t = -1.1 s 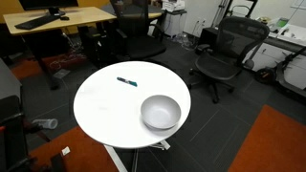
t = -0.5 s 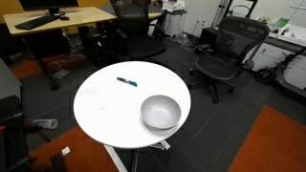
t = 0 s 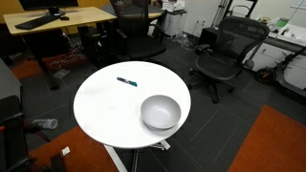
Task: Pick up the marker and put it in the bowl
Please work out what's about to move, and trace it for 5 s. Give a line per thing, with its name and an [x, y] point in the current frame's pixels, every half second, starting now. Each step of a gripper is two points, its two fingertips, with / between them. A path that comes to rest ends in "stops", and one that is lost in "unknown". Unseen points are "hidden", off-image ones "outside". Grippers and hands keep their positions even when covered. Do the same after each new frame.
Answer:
gripper: [72, 2]/outside [91, 26]/[90, 17] [106, 51]/[108, 40] [112, 64]/[116, 53] [117, 70]/[121, 59] [122, 75]/[127, 65] [123, 78]/[128, 69] [123, 81]/[128, 72] [124, 84]/[129, 74] [126, 85]/[129, 78] [128, 83]/[129, 81]

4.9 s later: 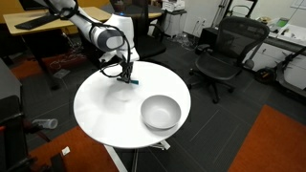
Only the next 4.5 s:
teal and black marker: [128, 81] [128, 78] [130, 71] [137, 68] [146, 73] [153, 83] [157, 95] [159, 104] [160, 112] [161, 116]
gripper: [128, 83]/[129, 81] [128, 81]/[129, 79] [130, 72]/[131, 70] [137, 70]/[138, 68] [146, 75]/[148, 73] [153, 86]/[155, 83] [157, 99]/[158, 96] [159, 107]/[160, 104] [161, 110]/[163, 102] [162, 110]/[165, 95]

